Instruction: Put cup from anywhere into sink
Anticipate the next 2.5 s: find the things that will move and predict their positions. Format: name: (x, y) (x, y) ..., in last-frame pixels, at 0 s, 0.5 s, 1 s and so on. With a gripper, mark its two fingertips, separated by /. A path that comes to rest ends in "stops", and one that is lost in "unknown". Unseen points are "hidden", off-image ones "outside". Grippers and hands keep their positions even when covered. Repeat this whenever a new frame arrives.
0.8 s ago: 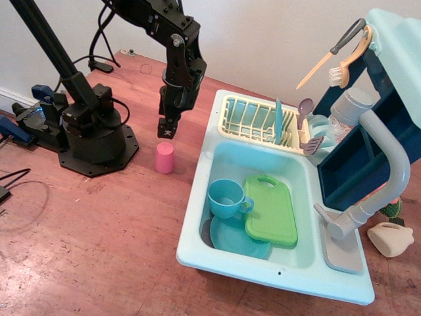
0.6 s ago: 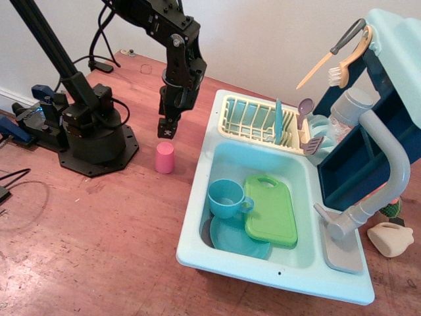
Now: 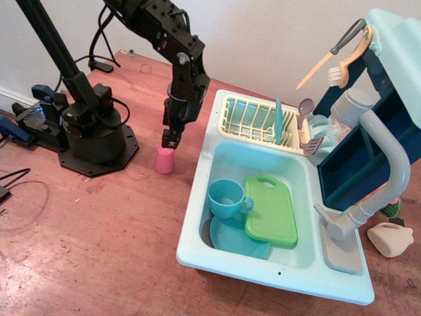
pink plastic cup: (164, 157) (164, 157) (164, 157) (164, 157) (177, 139) (191, 120)
black robot gripper: (169, 148)/(175, 127) (168, 157)/(174, 135) (161, 162)/(168, 140) (157, 162)/(163, 145) (170, 143)/(176, 128) (184, 123)/(189, 109)

